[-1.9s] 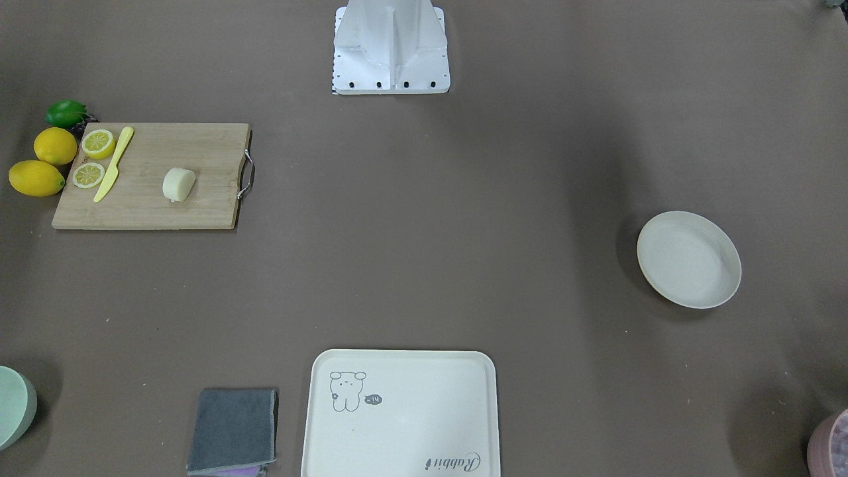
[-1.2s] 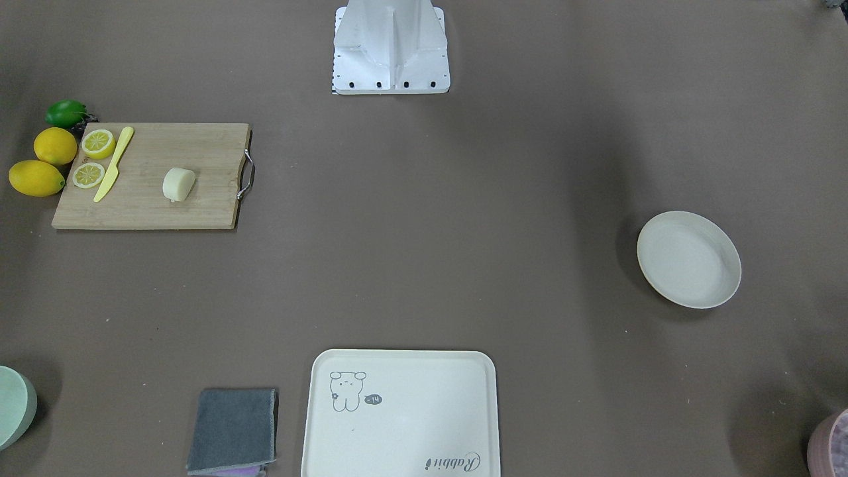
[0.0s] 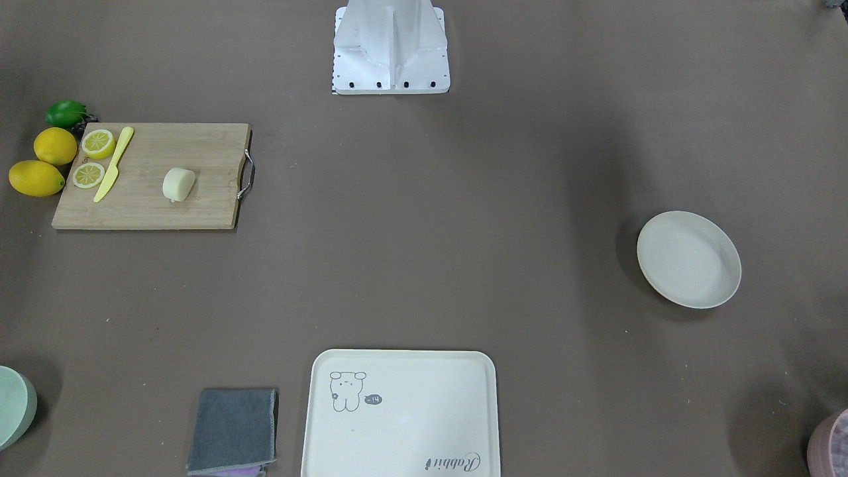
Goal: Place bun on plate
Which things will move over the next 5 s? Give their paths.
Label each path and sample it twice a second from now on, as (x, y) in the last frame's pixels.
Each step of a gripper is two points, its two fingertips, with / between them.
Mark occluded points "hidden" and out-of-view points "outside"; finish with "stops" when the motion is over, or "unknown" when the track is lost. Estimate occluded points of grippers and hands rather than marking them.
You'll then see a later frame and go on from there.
robot's left gripper: outside outside outside outside outside (827, 250)/(782, 246) (793, 258)/(750, 255) (769, 260)/(729, 256) (747, 259)/(719, 255) (726, 256)/(723, 255) (734, 258)/(732, 258)

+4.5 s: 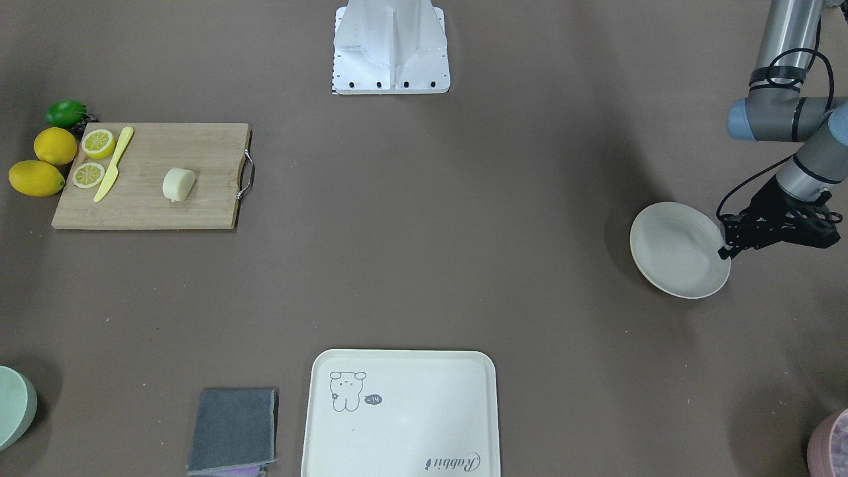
round cream plate: (680, 250) (680, 256) (669, 261) (525, 258) (467, 246) (412, 233) (386, 227) stops
robot's left gripper: (725, 255)/(722, 254) (735, 259)/(733, 259) (701, 254)/(699, 253) (584, 248)/(582, 248) (476, 233)/(475, 234) (436, 211)/(434, 211) (441, 214)/(439, 214) (460, 216)/(438, 219) (477, 218)/(438, 224) stops
robot's right gripper: outside outside outside (59, 234)/outside (170, 218)/(113, 216) (204, 212)/(151, 210) (202, 209)/(151, 207) (194, 203)/(144, 202) (201, 191)/(156, 188) (203, 184)/(163, 179) (190, 184)/(166, 181)

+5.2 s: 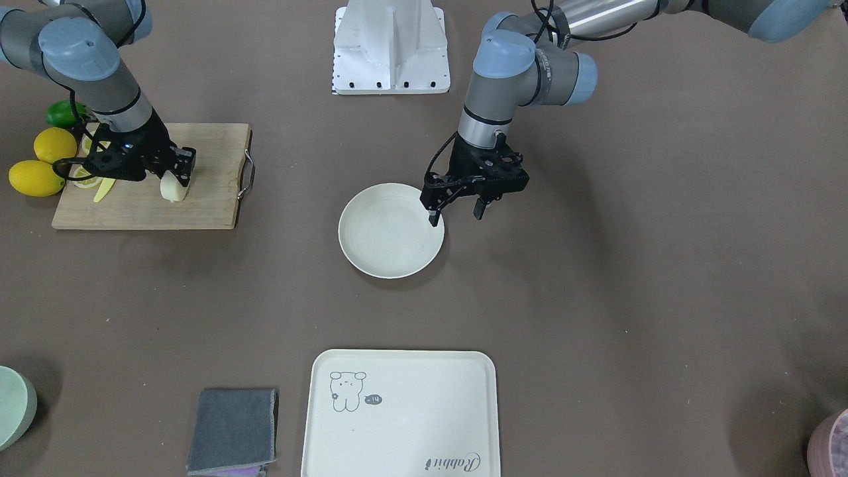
small white bun: (175, 186) (236, 194) (298, 203) (343, 213) (373, 224) (401, 235) stops
robot's left gripper: (478, 217)/(438, 223) (499, 214)/(458, 218) (539, 223)/(498, 229) (579, 236)/(537, 244) (599, 246)/(556, 255) (604, 248)/(560, 257) (612, 251)/(567, 259) (701, 269)/(647, 269) (767, 274)/(710, 276) outside/(792, 249) outside
robot's right gripper: (187, 185)/(173, 183) (203, 192)/(198, 191) (292, 194)/(288, 194) (374, 219)/(366, 219) (396, 227)/(385, 227) (413, 217)/(378, 219) (414, 214)/(367, 215) (309, 224)/(254, 227) (150, 242)/(87, 251) outside outside

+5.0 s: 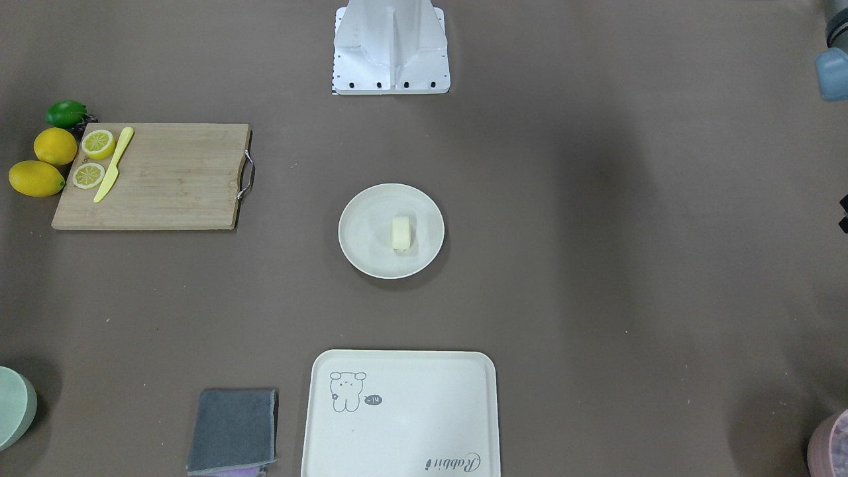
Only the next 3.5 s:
robot's left gripper: outside/(847, 223) outside outside outside outside outside stops

